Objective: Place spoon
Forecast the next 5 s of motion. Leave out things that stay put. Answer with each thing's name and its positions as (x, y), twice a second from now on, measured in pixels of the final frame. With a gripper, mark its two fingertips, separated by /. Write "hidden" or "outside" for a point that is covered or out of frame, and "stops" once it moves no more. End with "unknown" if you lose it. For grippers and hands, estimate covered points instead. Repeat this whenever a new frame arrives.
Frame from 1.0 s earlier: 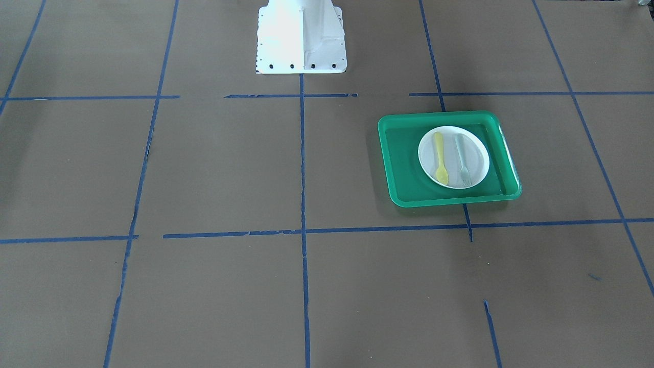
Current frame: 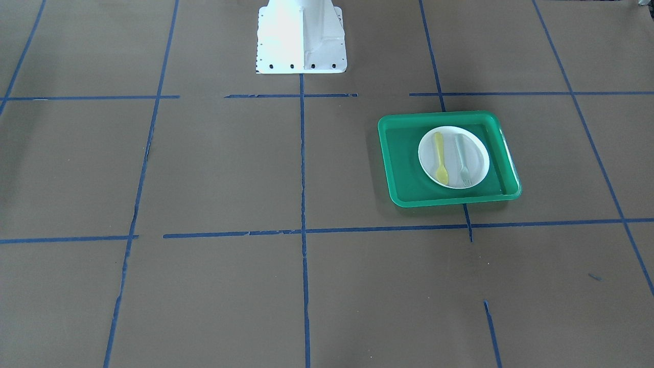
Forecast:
yellow plastic spoon: (440, 159) (440, 159) (440, 159) (440, 159) (440, 159) (441, 159) (443, 158) (428, 159) (416, 158) (408, 158) (410, 159)
robot's left gripper: outside (602, 154)/(562, 149) (504, 161)/(470, 158) (464, 160)/(434, 158) (449, 164)/(431, 163) (442, 164)/(434, 163) (445, 162)/(441, 162) (429, 163)/(426, 164) (409, 158)/(406, 159) (408, 161)/(405, 162) (422, 159)/(397, 163)

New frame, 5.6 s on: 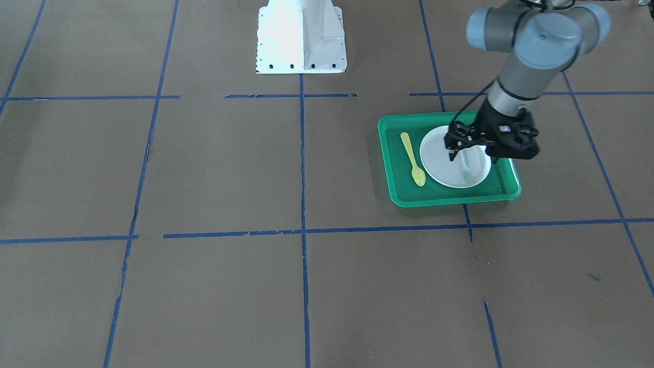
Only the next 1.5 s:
robot's left gripper: (490, 162)/(452, 159) outside/(609, 147) outside outside

